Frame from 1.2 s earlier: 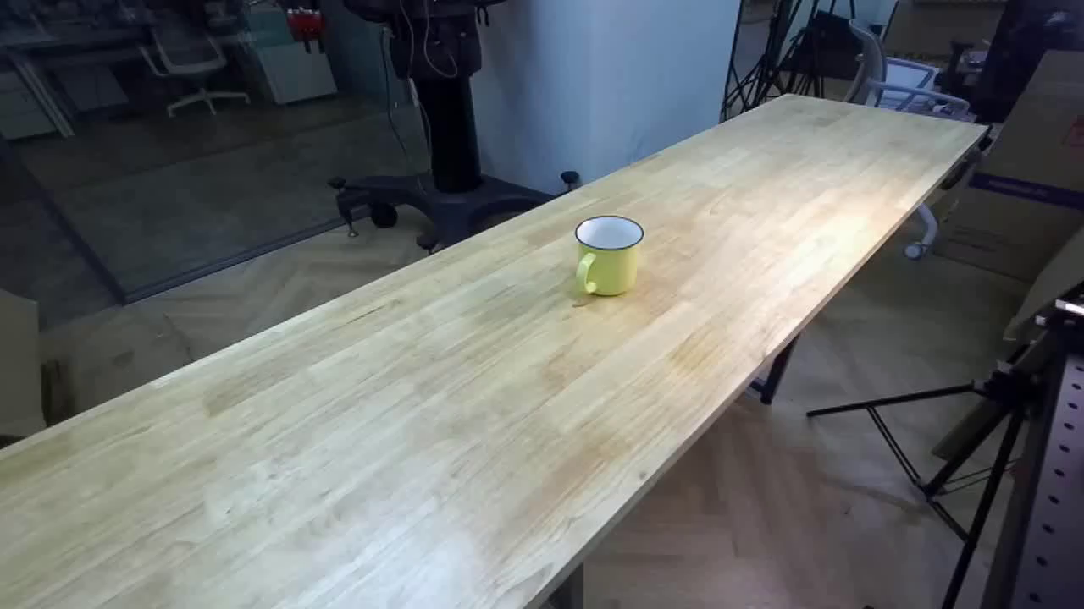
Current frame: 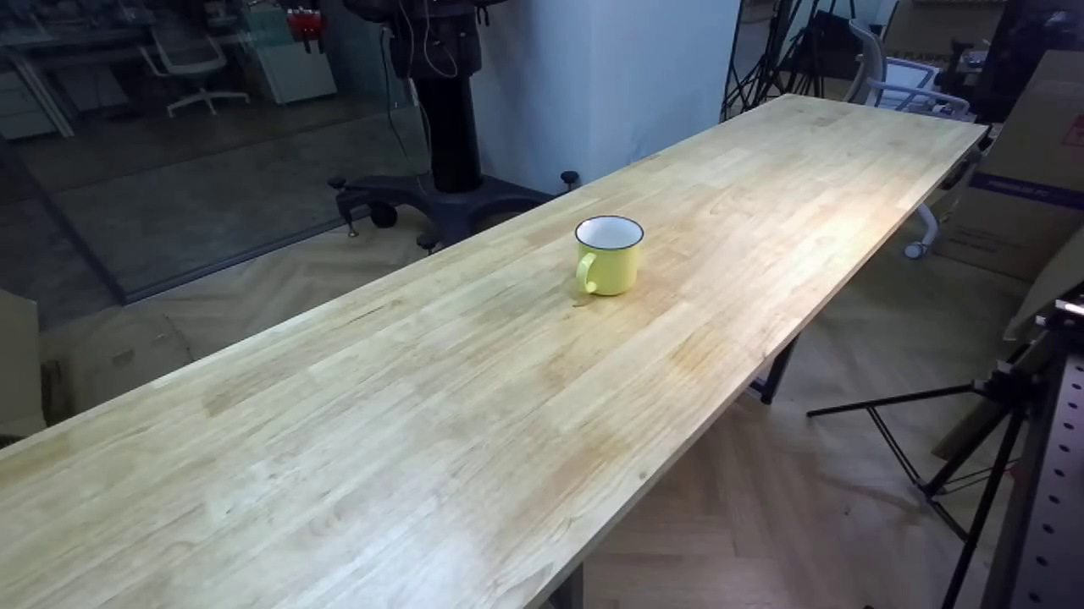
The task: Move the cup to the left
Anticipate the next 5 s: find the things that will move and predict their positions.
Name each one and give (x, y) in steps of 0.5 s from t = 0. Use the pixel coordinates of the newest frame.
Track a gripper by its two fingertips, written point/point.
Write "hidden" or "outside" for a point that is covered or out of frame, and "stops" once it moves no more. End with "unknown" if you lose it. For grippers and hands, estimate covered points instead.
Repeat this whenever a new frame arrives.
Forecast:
black robot gripper: outside outside (730, 58)/(790, 44) (703, 119)/(757, 100) (712, 134)/(753, 113) (725, 158)/(740, 139) (724, 165)/(735, 141) (668, 182)/(679, 154) (643, 194)/(654, 165) (645, 202)/(654, 174) (644, 210)/(651, 183)

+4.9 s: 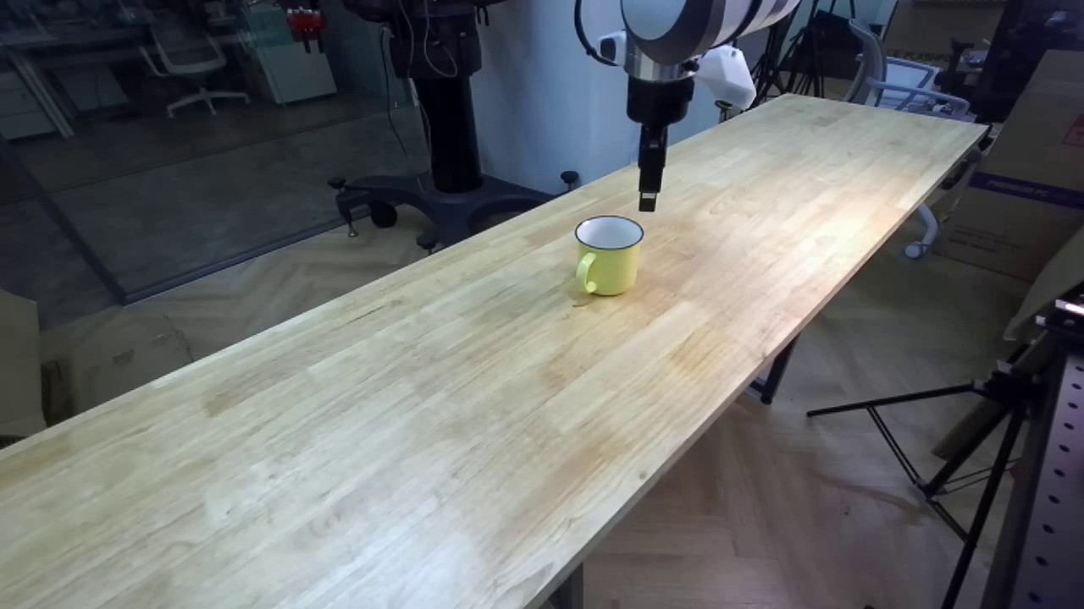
yellow mug: (608, 255) (608, 255) (608, 255) (608, 255) (610, 257) (606, 261) (596, 265) (585, 269) (577, 271) (570, 271) (566, 271)
black robot gripper: (647, 210)/(654, 181) (624, 214)/(634, 194) (615, 225)/(623, 206) (619, 230)/(626, 213) (618, 231)/(623, 219) (607, 230)/(610, 224) (595, 233)/(597, 226) (583, 237)/(585, 230) (570, 242)/(571, 233) (555, 250)/(553, 235) (544, 255)/(540, 237)

